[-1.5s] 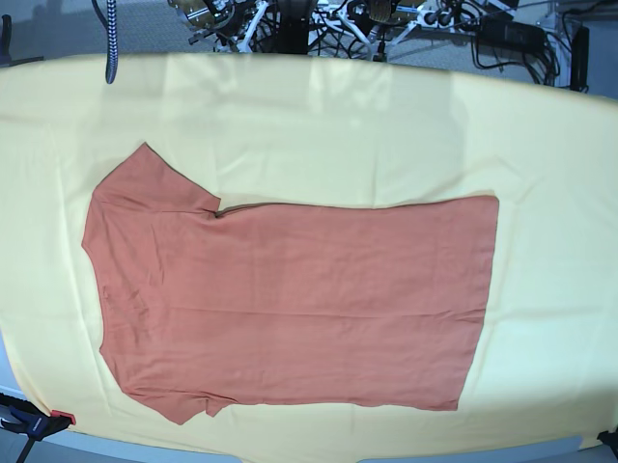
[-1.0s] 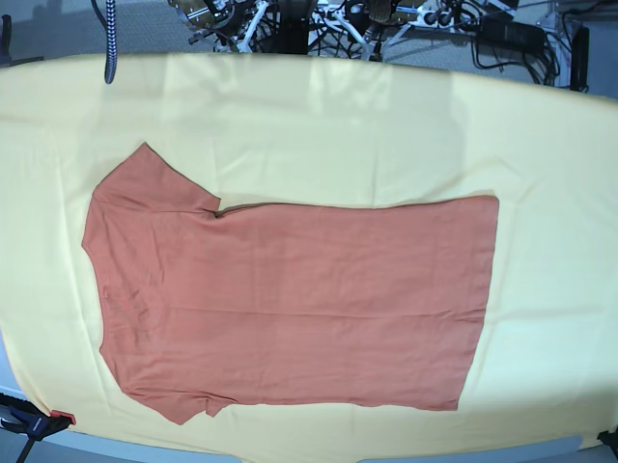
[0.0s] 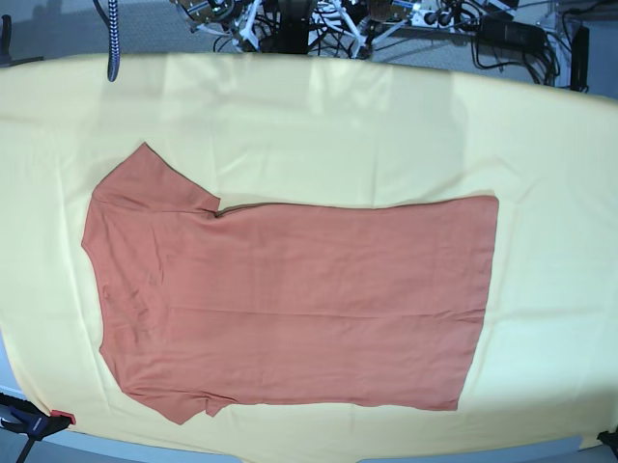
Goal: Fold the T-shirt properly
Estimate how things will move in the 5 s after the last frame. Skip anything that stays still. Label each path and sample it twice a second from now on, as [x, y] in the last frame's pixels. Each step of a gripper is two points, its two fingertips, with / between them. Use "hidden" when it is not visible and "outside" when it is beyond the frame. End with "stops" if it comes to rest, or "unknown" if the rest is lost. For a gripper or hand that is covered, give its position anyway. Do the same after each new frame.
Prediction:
salmon-red T-shirt: [281, 300] [281, 300] [281, 300] [281, 300] [281, 300] [281, 300] [281, 300] [281, 300] [280, 299] [276, 289] [269, 249]
robot's left gripper: [347, 19]/[347, 19] outside outside outside [492, 97]/[492, 97] [487, 177]/[487, 176] [494, 223]/[485, 189] [464, 217]/[464, 210] [461, 216]/[460, 214] [466, 217]/[466, 215] [466, 164]/[467, 162]
robot's right gripper: [253, 15]/[252, 16] outside outside outside/[139, 1] [101, 78]/[100, 79] [180, 136]/[179, 138] [194, 131]/[164, 156] [184, 133]/[154, 158] [147, 165]/[128, 182] [104, 187]/[101, 190] [101, 116]/[99, 119]

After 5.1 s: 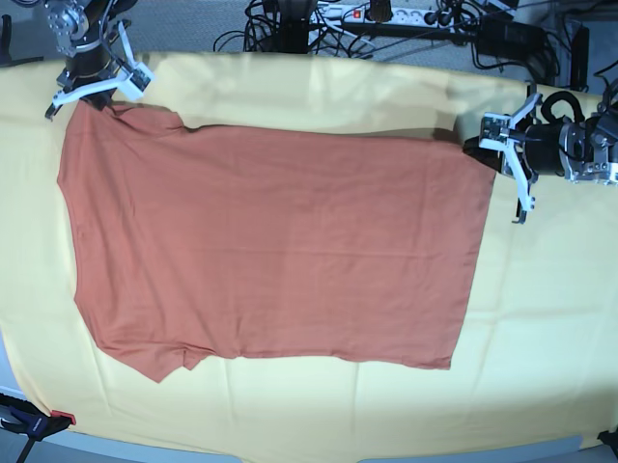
salmon-red T-shirt: [267, 241] [268, 233] [269, 226] [270, 218] [273, 239] stops
robot's left gripper: [467, 154]/[468, 152] [481, 96]/[482, 94] [467, 122]/[467, 120] [457, 194]/[457, 192] [469, 223]/[468, 221] [473, 238]/[467, 211] [476, 211]/[470, 175] [484, 174]/[487, 137] [485, 176]/[488, 140] [477, 175]/[478, 152] [474, 190]/[474, 151]
robot's right gripper: [102, 106]/[100, 108] [107, 65]/[105, 67] [123, 103]/[121, 106] [122, 153]/[119, 155] [99, 181]/[97, 183] [93, 197]/[64, 214] [102, 176]/[75, 198] [116, 136]/[93, 162] [99, 139]/[90, 150] stops

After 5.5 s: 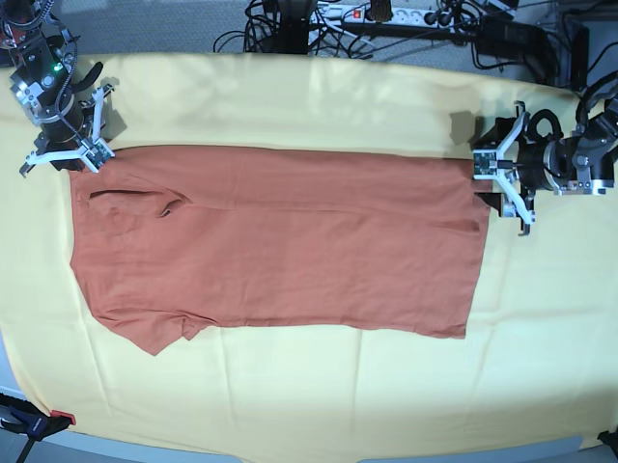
salmon-red T-shirt: [273, 239] [273, 239] [273, 238] [273, 225] [272, 198] [274, 176] [275, 158] stops
robot's left gripper: [477, 194]/[476, 154] [475, 177]/[475, 169] [471, 172]/[471, 170] [486, 160]/[486, 158] [491, 147]/[491, 145] [495, 98]/[496, 95] [500, 118]/[503, 87] [527, 245]/[514, 221] [498, 253]/[483, 246] [449, 232]/[448, 232] [448, 234]/[448, 233]
robot's right gripper: [101, 140]/[88, 153] [100, 141]/[87, 154] [86, 148]/[83, 151] [74, 136]/[72, 139] [71, 95]/[69, 99] [75, 62]/[73, 66] [87, 62]/[69, 93] [57, 128]/[34, 155] [56, 144]/[33, 170] [75, 209]/[44, 230] [99, 269]/[69, 276]

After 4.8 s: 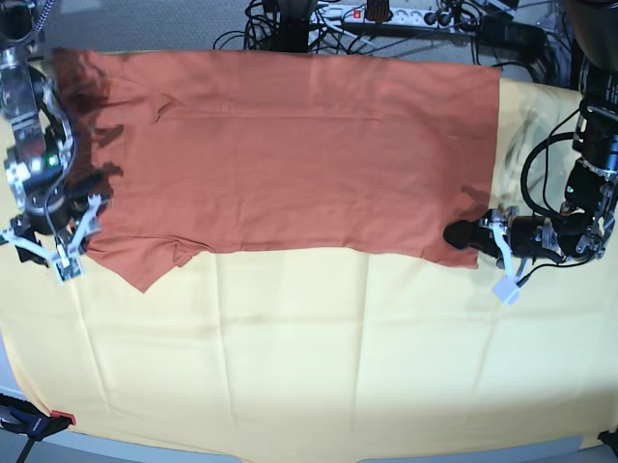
salmon-red T-shirt: [275, 158] [275, 158] [275, 158] [281, 188] [280, 201] [279, 186] [278, 173] [276, 164] stops
robot's left gripper: [448, 233]/[448, 233] [448, 234]/[448, 233] [449, 235]/[448, 235] [473, 279]/[472, 279] [451, 299]/[450, 299] [430, 256]/[430, 255] [455, 233]/[455, 232] [465, 206]/[465, 205] [462, 185]/[451, 169] stops
robot's right gripper: [87, 255]/[55, 266] [101, 282]/[78, 279] [114, 267]/[110, 266] [92, 288]/[91, 287] [100, 300]/[98, 300] [107, 281]/[105, 281] [99, 250]/[97, 250] [98, 240]/[96, 241] [115, 250]/[95, 255] [136, 255]/[113, 263] [138, 261]/[136, 262]

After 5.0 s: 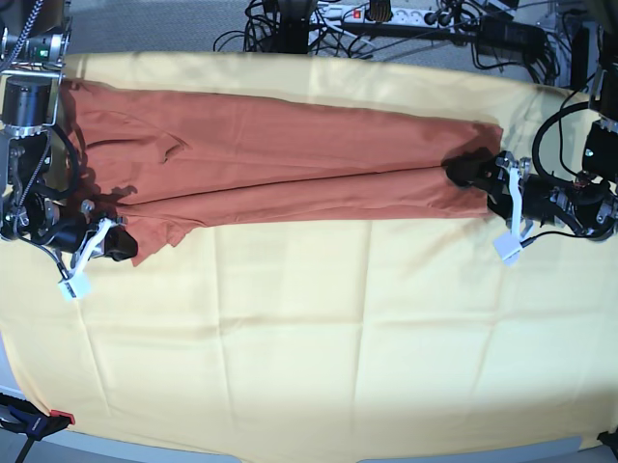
robot's left gripper: [460, 189]/[450, 174] [460, 189]/[450, 173] [468, 189]/[457, 173] [500, 198]/[488, 183] [577, 256]/[563, 246] [549, 200]/[536, 196] [520, 188]/[507, 184] [498, 180]/[485, 174] [489, 177]/[475, 173] [452, 162]/[449, 160] [447, 167]/[446, 166]
robot's right gripper: [138, 261]/[136, 262] [146, 202]/[145, 204] [113, 165]/[112, 167] [116, 165]/[98, 187] [117, 209]/[116, 210] [121, 177]/[120, 178] [112, 167]/[111, 168] [112, 167]/[111, 168] [114, 168]/[113, 169] stops

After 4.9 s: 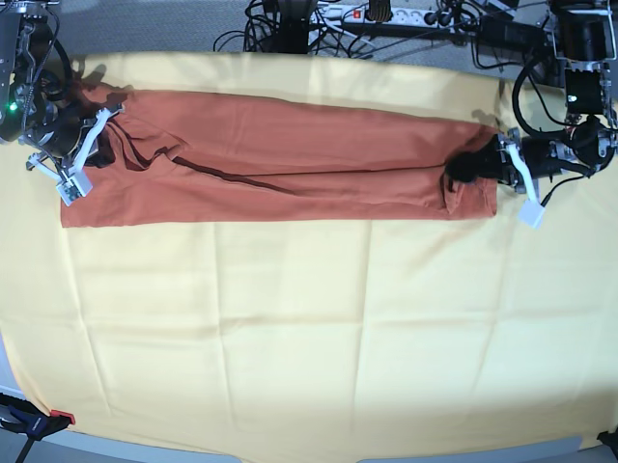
salmon-red T-shirt: [272, 159] [253, 159] [230, 159] [216, 157] [212, 156] [212, 156] [212, 156] [212, 156] [199, 156] [233, 157] [265, 159]
robot's left gripper: [449, 169]/[447, 168] [422, 180]/[420, 178] [337, 190]/[336, 188] [297, 176]/[286, 156] [298, 186]/[298, 185] [373, 199]/[373, 199] [406, 200]/[406, 200] [406, 201]/[405, 201] [406, 201]/[405, 201] [406, 201]/[405, 200] [405, 190]/[405, 190]
robot's right gripper: [117, 169]/[116, 169] [117, 167]/[116, 168] [117, 167]/[116, 168] [117, 167]/[116, 168] [122, 165]/[111, 171] [79, 212]/[48, 216] [71, 162]/[54, 156] [120, 147]/[107, 148] [85, 171]/[83, 171] [135, 174]/[133, 176] [255, 165]/[253, 169]

